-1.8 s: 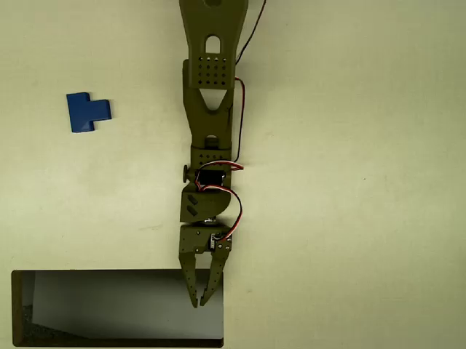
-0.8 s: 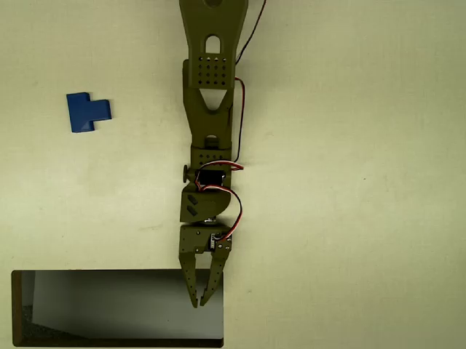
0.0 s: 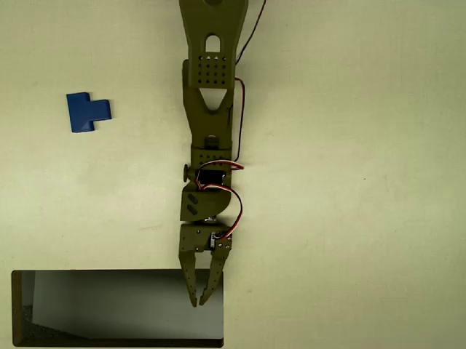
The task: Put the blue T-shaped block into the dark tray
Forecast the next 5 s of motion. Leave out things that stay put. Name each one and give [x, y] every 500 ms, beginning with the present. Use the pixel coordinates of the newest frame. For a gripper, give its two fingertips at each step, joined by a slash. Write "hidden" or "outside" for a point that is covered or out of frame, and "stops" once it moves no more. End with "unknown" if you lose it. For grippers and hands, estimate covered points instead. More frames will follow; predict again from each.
blue T-shaped block: [87, 112] [87, 112] [87, 112] [87, 112] [87, 112] [118, 135] [137, 144] [149, 145] [152, 183] [154, 221] [160, 244]
olive robot gripper: [195, 307]/[201, 305] [161, 230]/[166, 228] [126, 153]/[132, 150] [92, 76]/[97, 72] [53, 76]/[58, 73] [96, 120]/[101, 116] [121, 126]/[126, 122] [137, 113]/[142, 110] [141, 157]/[146, 154] [145, 200]/[151, 198] [156, 223]/[162, 221]

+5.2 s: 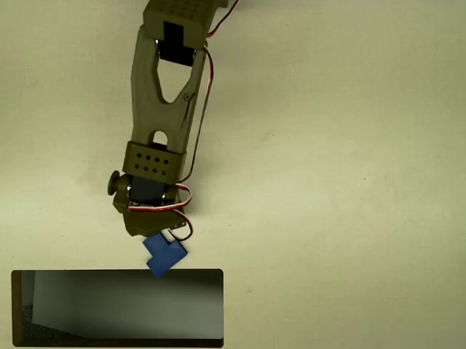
blue T-shaped block: [163, 253] [179, 274] [130, 272] hidden hidden hidden hidden hidden hidden hidden hidden
olive robot gripper: [160, 232]/[166, 230] [170, 255]/[175, 254] [206, 297]/[211, 295] [220, 311]/[226, 309] stops

